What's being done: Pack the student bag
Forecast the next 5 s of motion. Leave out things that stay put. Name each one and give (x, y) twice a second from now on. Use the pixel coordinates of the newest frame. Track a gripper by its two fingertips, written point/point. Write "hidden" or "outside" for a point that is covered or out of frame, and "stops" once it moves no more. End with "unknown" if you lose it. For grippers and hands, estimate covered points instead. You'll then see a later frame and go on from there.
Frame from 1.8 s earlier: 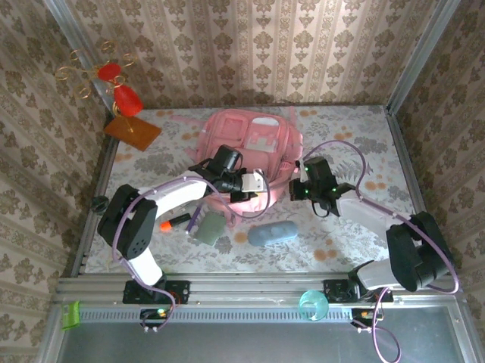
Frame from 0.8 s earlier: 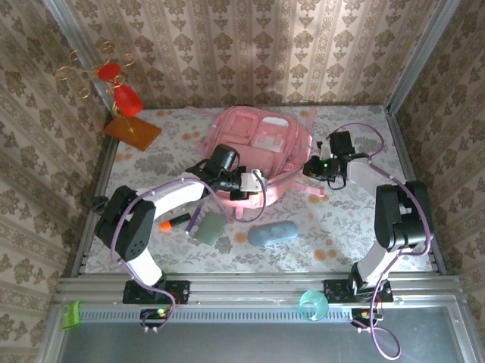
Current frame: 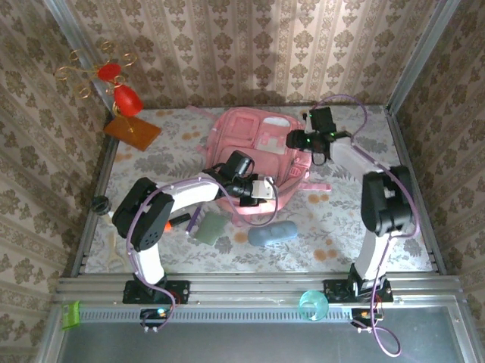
pink backpack: (258, 158) (258, 158) (268, 156) (278, 154) (284, 154) (281, 155) (278, 156) stops
robot's left gripper: (269, 196)/(269, 197) (269, 197)/(269, 197) (268, 196)/(268, 196) (255, 185)/(255, 188) (230, 160)/(235, 170) (202, 159)/(222, 165) (258, 175)/(275, 176) (264, 181)/(283, 184) (265, 180)/(276, 182) (265, 182)/(272, 183) (264, 184)/(271, 185)
robot's right gripper: (290, 142)/(302, 144) (290, 136)/(302, 140) (297, 138)/(297, 138) (322, 153)/(322, 153) (317, 170)/(317, 171) (306, 177)/(306, 177) (305, 174)/(305, 175) stops

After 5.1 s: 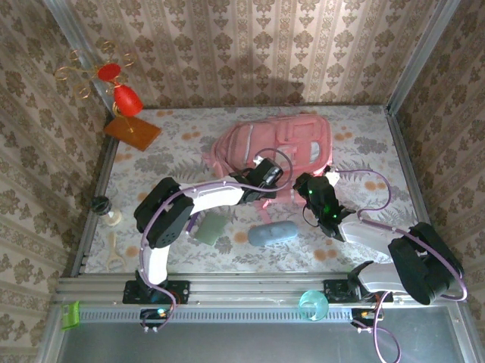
pink backpack: (275, 156) (281, 156) (285, 155) (281, 152) stops
robot's left gripper: (265, 184)/(270, 185) (264, 184)/(264, 184) (253, 182)/(253, 182) (250, 181)/(250, 181) (253, 183)/(253, 183) (257, 186)/(257, 186) (255, 186)/(255, 186) (247, 183)/(247, 183) (252, 187)/(252, 187) stops
robot's right gripper: (302, 176)/(302, 176) (311, 175)/(311, 175) (324, 175)/(324, 175) (317, 160)/(321, 163) (288, 172)/(302, 178) (288, 172)/(297, 179) (297, 173)/(297, 173) (306, 171)/(307, 171) (306, 165)/(313, 168) (282, 178)/(293, 184) (280, 179)/(285, 182)

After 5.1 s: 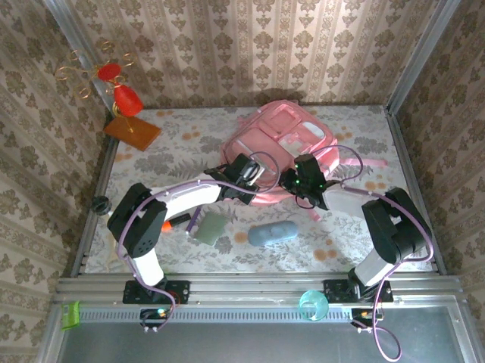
pink backpack: (280, 152) (281, 152) (280, 154) (271, 154) (271, 154) (271, 154) (270, 155) (268, 155) stops
robot's left gripper: (249, 189)/(249, 189) (249, 187)/(249, 187) (243, 185)/(243, 185) (241, 188)/(242, 189) (242, 189)/(242, 189) (243, 190)/(243, 190) (239, 190)/(239, 190) (232, 185)/(232, 185) (227, 177)/(228, 178) (230, 175)/(231, 175) (232, 175)/(232, 176)
robot's right gripper: (282, 179)/(284, 180) (293, 178)/(293, 178) (304, 173)/(304, 173) (305, 160)/(312, 164) (289, 188)/(305, 196) (284, 189)/(295, 195) (304, 187)/(304, 187) (312, 182)/(312, 182) (313, 178)/(314, 178) (314, 169)/(323, 173) (293, 172)/(306, 177)

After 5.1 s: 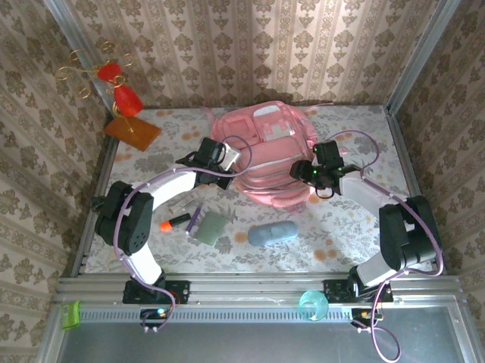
robot's left gripper: (232, 176)/(232, 176) (232, 176)/(232, 176) (231, 176)/(232, 176) (229, 176)/(230, 176) (230, 173)/(230, 173) (226, 165)/(226, 165) (224, 163)/(225, 163) (205, 160)/(217, 164) (236, 152)/(255, 169) (248, 152)/(258, 163) (236, 139)/(238, 140)
robot's right gripper: (294, 172)/(307, 178) (295, 175)/(305, 180) (299, 176)/(306, 181) (300, 174)/(300, 174) (308, 173)/(308, 173) (309, 172)/(309, 173) (308, 171)/(309, 171) (302, 161)/(302, 161) (289, 153)/(289, 153) (286, 149)/(286, 149) (280, 181)/(298, 179)

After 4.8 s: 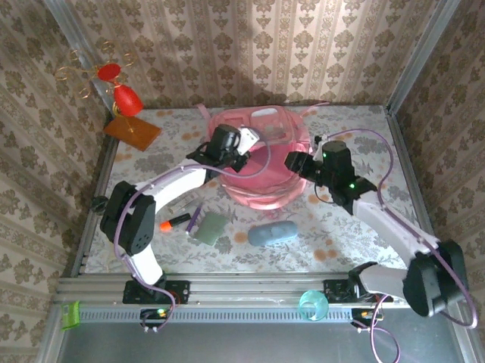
blue glasses case: (273, 233) (273, 233) (273, 233) (269, 231) (257, 187) (251, 159) (250, 149) stops
robot's left gripper: (244, 148)/(246, 149) (235, 137)/(237, 138) (235, 138)/(237, 139) (236, 137)/(238, 138) (241, 132)/(243, 133) (245, 122)/(247, 123) stops
robot's right gripper: (286, 158)/(296, 163) (263, 227)/(278, 204) (272, 248)/(275, 221) (269, 240)/(269, 229) (251, 189)/(252, 173) (252, 166)/(252, 152) (252, 154)/(252, 134) (252, 166)/(258, 142) (210, 218)/(221, 198) (199, 222)/(215, 202) (213, 224)/(228, 215)

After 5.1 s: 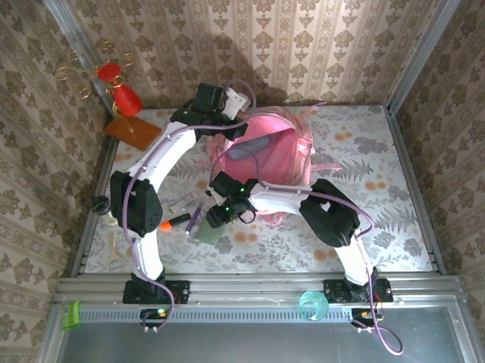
pink backpack: (261, 157) (261, 157) (261, 157) (261, 158) (261, 159) (262, 159) (265, 153) (268, 147) (269, 147) (270, 147) (277, 150)
green wallet: (211, 228) (209, 227) (236, 178) (249, 168) (262, 158) (270, 152) (271, 151) hidden hidden hidden hidden
robot's left gripper: (244, 125)/(246, 127) (244, 126)/(246, 127) (244, 125)/(246, 126) (245, 125)/(247, 126) (250, 130)/(252, 131) (251, 133)/(253, 134) (263, 146)/(265, 146) (287, 149)/(297, 153) (223, 124)/(245, 127) (216, 128)/(233, 127) (218, 158)/(235, 158)
robot's right gripper: (213, 223)/(224, 217) (220, 216)/(221, 216) (252, 174)/(252, 174) (284, 154)/(284, 154) (277, 139)/(289, 143) (293, 166)/(304, 169) (308, 150)/(313, 152) (326, 135)/(335, 140) (296, 153)/(308, 158) (292, 159)/(304, 164) (300, 147)/(313, 150)

